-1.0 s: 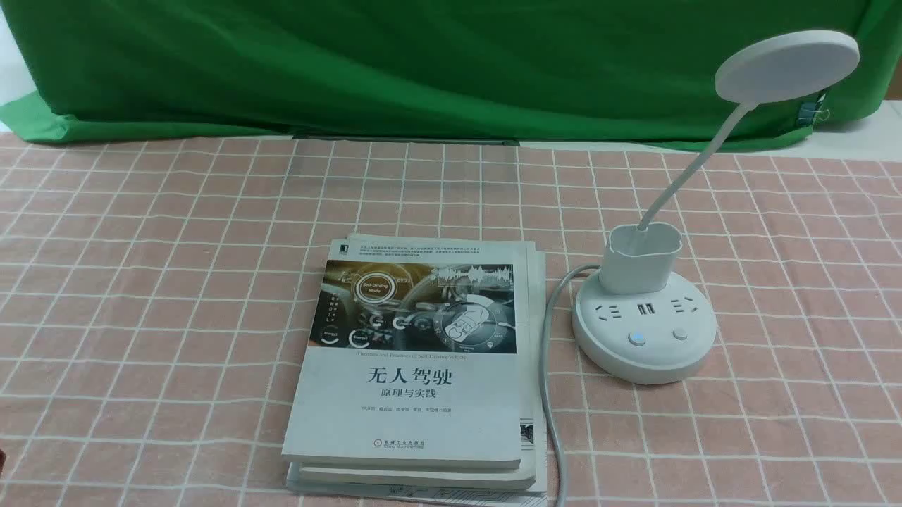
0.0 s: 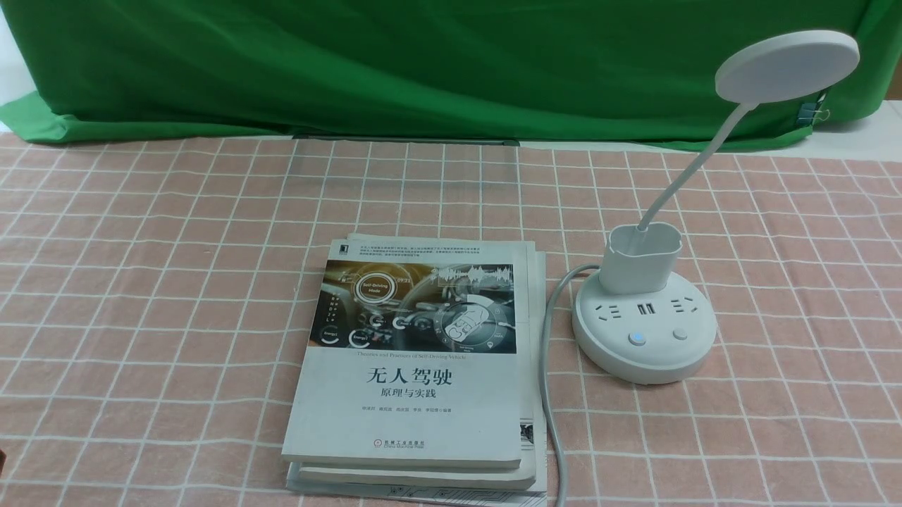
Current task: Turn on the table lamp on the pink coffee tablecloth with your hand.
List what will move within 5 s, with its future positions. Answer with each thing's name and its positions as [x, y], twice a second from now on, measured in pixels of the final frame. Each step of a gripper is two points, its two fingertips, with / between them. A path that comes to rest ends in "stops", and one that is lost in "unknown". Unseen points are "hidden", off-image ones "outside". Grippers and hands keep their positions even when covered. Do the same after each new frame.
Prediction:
robot's right gripper: outside outside outside outside outside outside [876, 383]/[883, 383] [721, 359]/[725, 358] [669, 325]/[672, 324] [682, 319]/[685, 318] [676, 330]/[679, 330]

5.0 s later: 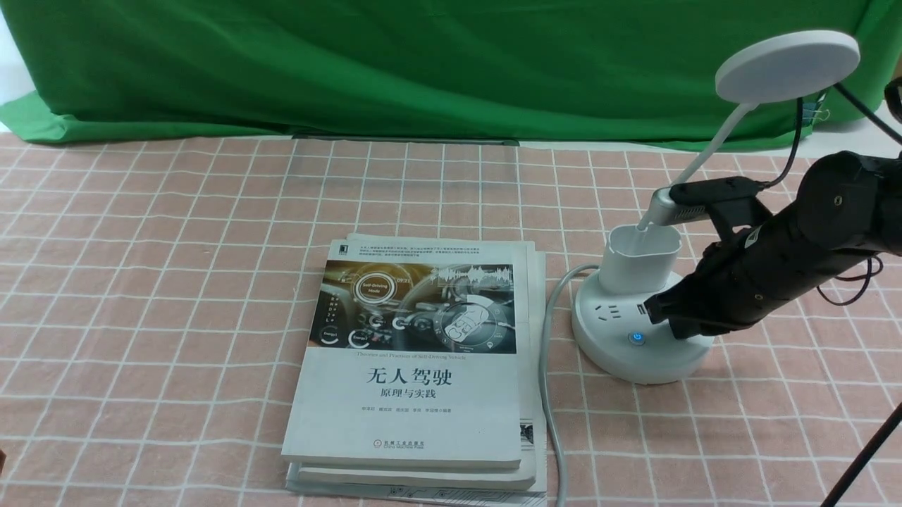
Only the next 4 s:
robot's right gripper: [676, 330]/[679, 330] [698, 283]/[701, 282] [777, 344]/[781, 343] [874, 344]/[881, 342] outside outside outside stops

